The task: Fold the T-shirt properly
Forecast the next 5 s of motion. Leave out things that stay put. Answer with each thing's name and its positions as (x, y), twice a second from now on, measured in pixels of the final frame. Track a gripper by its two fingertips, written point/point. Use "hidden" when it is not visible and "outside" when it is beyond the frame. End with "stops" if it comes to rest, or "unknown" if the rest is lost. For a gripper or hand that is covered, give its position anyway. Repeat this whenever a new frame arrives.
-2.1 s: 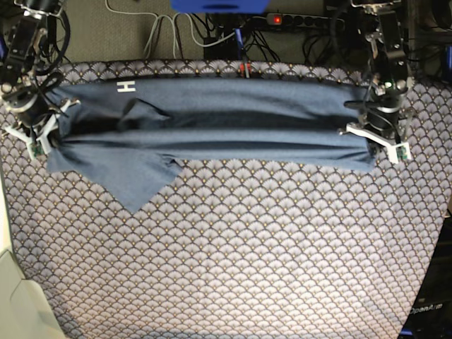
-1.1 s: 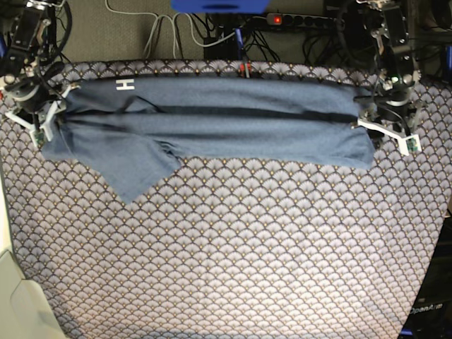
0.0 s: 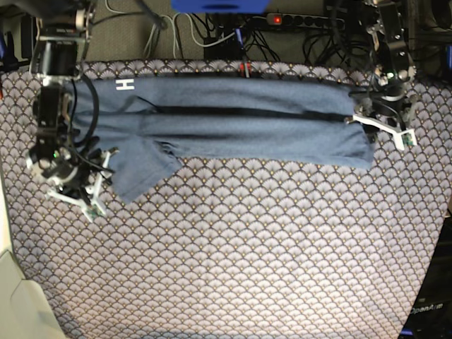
robot's left gripper: (388, 136)/(370, 142) (388, 137)/(370, 142) (388, 137)/(370, 142) (385, 137)/(368, 142) (385, 135)/(367, 141) (385, 137)/(368, 142) (383, 131)/(366, 137) (384, 128)/(366, 134) (384, 128)/(366, 134) (374, 129)/(356, 134) (374, 130)/(356, 135)
robot's right gripper: (109, 181)/(93, 192) (130, 187)/(115, 197) (139, 188)/(124, 198) (139, 194)/(138, 194) (115, 185)/(114, 186) (99, 153)/(97, 154) (88, 129)/(87, 130) (100, 118)/(99, 119) (108, 101)/(97, 107) stops

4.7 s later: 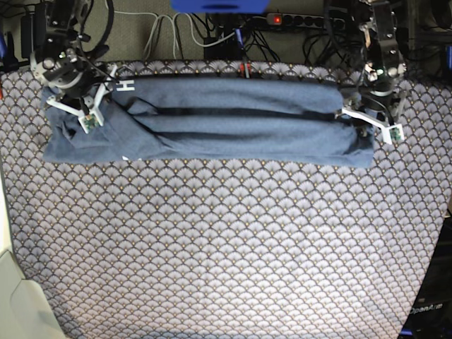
blue T-shirt with white lettering: (208, 121) (208, 121) (207, 121) (186, 121) (169, 121) (162, 121) (158, 121) stops
robot's left gripper: (374, 129)/(356, 133) (369, 132)/(358, 135) (361, 134)/(358, 134) (310, 149)/(307, 149) (216, 135)/(213, 134) (175, 132)/(172, 130) (188, 137)/(158, 121) (276, 149)/(242, 142) (295, 144)/(261, 140) (302, 145)/(268, 142) (302, 146)/(268, 143)
robot's right gripper: (109, 101)/(96, 107) (110, 101)/(96, 108) (109, 101)/(96, 108) (109, 102)/(96, 108) (109, 102)/(95, 109) (109, 101)/(95, 107) (108, 101)/(94, 108) (83, 128)/(66, 135) (71, 135)/(42, 143) (70, 129)/(45, 132) (72, 129)/(48, 132)

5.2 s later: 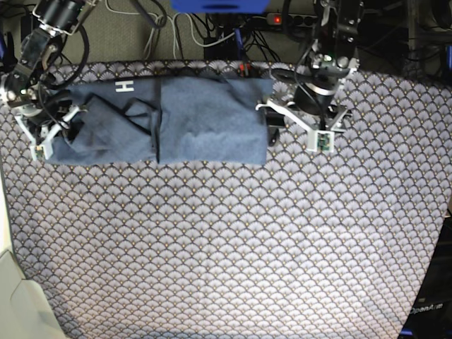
blue T-shirt with white lettering: (158, 121) (156, 121) (161, 121) (161, 121) (159, 121) (156, 121) (154, 121) (153, 121) (149, 121) (164, 122) (179, 123)
robot's left gripper: (302, 147)/(268, 143) (306, 147)/(272, 144) (325, 137)/(291, 137) (337, 126)/(304, 127) (338, 126)/(305, 127) (337, 126)/(304, 127) (337, 126)/(304, 126) (337, 126)/(304, 126) (337, 126)/(304, 127) (337, 123)/(304, 124) (348, 119)/(315, 121)
robot's right gripper: (72, 129)/(60, 131) (59, 131)/(57, 131) (71, 134)/(68, 134) (72, 132)/(70, 133) (85, 113)/(65, 117) (68, 116)/(45, 118) (72, 122)/(49, 123) (69, 123)/(59, 124) (53, 123)/(51, 123) (101, 124)/(99, 125) (161, 128)/(158, 130)

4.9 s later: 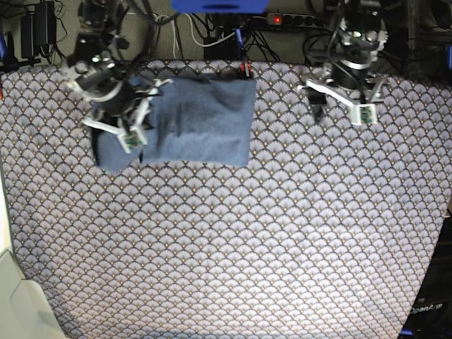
blue T-shirt with white lettering: (175, 122) (193, 124) (197, 124) stops
robot's left gripper: (345, 119)/(312, 121) (351, 115)/(318, 117) (351, 114)/(318, 115) (351, 114)/(318, 115) (350, 114)/(317, 116) (350, 114)/(318, 116) (363, 104)/(331, 107) (363, 104)/(331, 107) (362, 108)/(330, 111) stops
robot's right gripper: (146, 128)/(143, 129) (207, 125)/(204, 127) (225, 119)/(223, 122) (271, 99)/(252, 125) (238, 125)/(216, 150) (252, 132)/(233, 158) (253, 144)/(234, 170) (265, 151)/(247, 175) (222, 167)/(198, 192) (185, 136)/(170, 147) (221, 116)/(208, 127)

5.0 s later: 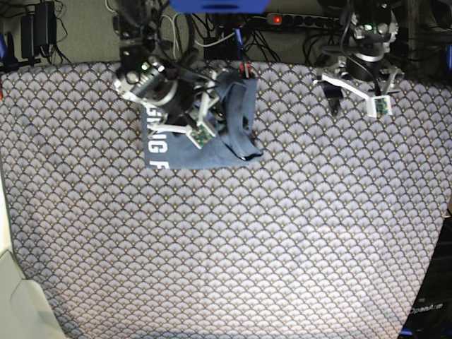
blue T-shirt with white lettering: (199, 121) (202, 120) (201, 122) (201, 122) (201, 122) (200, 122) (200, 123) (198, 126) (201, 132) stops
robot's left gripper: (364, 111)/(331, 114) (363, 108)/(331, 110) (362, 107)/(329, 110) (338, 107)/(338, 107) (278, 87)/(278, 87) (252, 81)/(252, 80) (250, 85)/(250, 85) (242, 110)/(242, 110) (256, 160)/(256, 160) (290, 153)/(290, 153) (283, 110)/(282, 110)
robot's right gripper: (221, 116)/(208, 127) (238, 111)/(225, 122) (238, 135)/(233, 139) (175, 147)/(174, 148) (123, 158)/(122, 158) (121, 157)/(120, 158) (122, 157)/(120, 157) (137, 153)/(136, 153) (142, 138)/(141, 139) (148, 129)/(147, 130) (140, 169)/(139, 169)

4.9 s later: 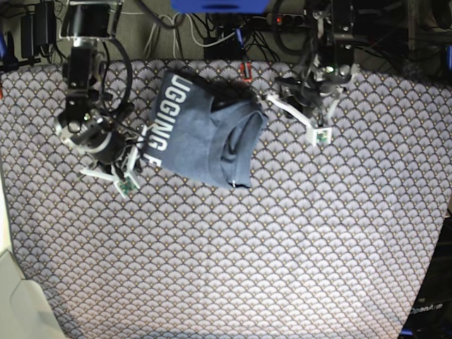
blue T-shirt with white lettering: (202, 132) (201, 133) (204, 136) (209, 138) (214, 139) (217, 140) (215, 139) stops
robot's left gripper: (285, 114)/(285, 114) (248, 119)/(248, 119) (246, 151)/(246, 151) (250, 178)/(250, 178) (260, 208)/(260, 208) (277, 160)/(277, 160) (245, 181)/(245, 182) (256, 197)/(255, 198) (310, 169)/(310, 169) (347, 139)/(347, 140) (363, 121)/(363, 121)
robot's right gripper: (140, 169)/(139, 170) (141, 161)/(140, 161) (158, 134)/(157, 134) (180, 107)/(179, 108) (155, 110)/(154, 111) (144, 131)/(143, 131) (175, 105)/(174, 105) (144, 116)/(143, 116) (179, 113)/(178, 114) (218, 100)/(218, 101) (213, 101)/(213, 102)

